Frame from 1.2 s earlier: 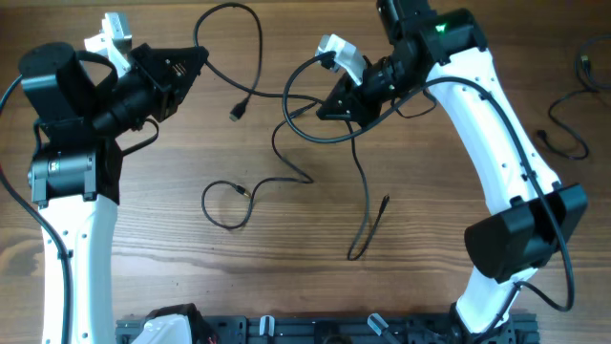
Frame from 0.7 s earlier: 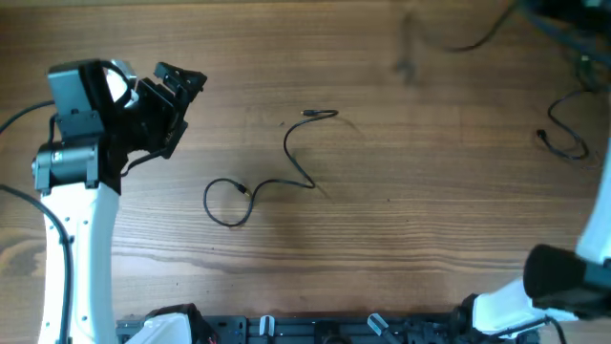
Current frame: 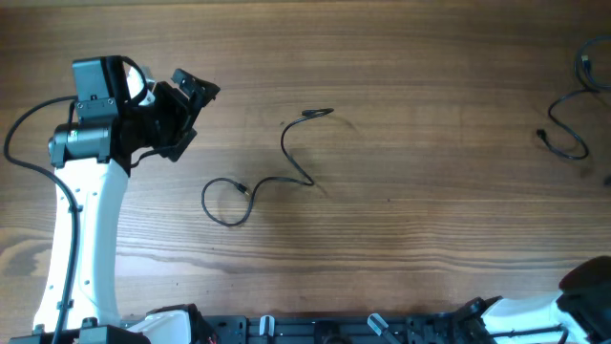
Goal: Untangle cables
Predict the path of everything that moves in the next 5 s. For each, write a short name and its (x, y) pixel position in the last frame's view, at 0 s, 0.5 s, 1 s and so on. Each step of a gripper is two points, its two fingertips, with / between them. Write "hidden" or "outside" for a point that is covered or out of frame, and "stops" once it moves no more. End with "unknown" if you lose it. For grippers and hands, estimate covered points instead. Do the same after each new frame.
long black cable: (607, 181) hidden hidden hidden hidden hidden (577, 137) (577, 137) (577, 137) hidden (577, 137)
short black cable: (269, 176) (269, 176) (269, 176) (269, 176) hidden hidden (531, 52) (532, 54) stops
robot's left gripper: (196, 129)/(217, 89) (196, 131)/(217, 91) (193, 129)/(218, 93) (121, 169)/(147, 127) (120, 170)/(150, 130) (122, 172)/(151, 133) (153, 163)/(188, 129) (185, 149)/(223, 122) stops
robot's right gripper: outside outside (575, 2)/outside (324, 138)/(349, 119) (274, 193)/(288, 172) outside outside outside/(580, 10) outside/(550, 8) (472, 26)/(521, 47) (448, 151)/(495, 152)

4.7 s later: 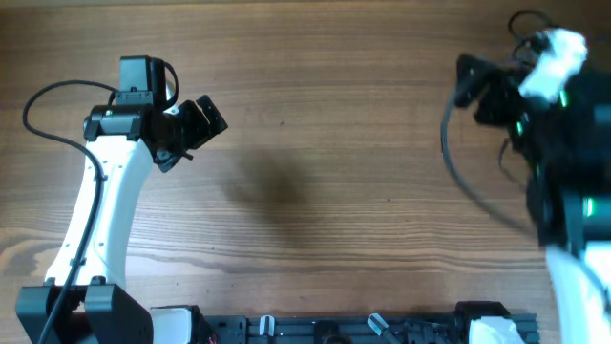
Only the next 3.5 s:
robot's left gripper: (185, 149)/(223, 122) (185, 150)/(223, 123) (185, 150)/(223, 123) (185, 150)/(223, 123) (163, 137)/(203, 114) (164, 176)/(212, 175) (169, 183)/(218, 185) (169, 183)/(218, 185)
robot's right gripper: (463, 59)/(516, 69) (446, 170)/(486, 177) (443, 175)/(494, 174) stops

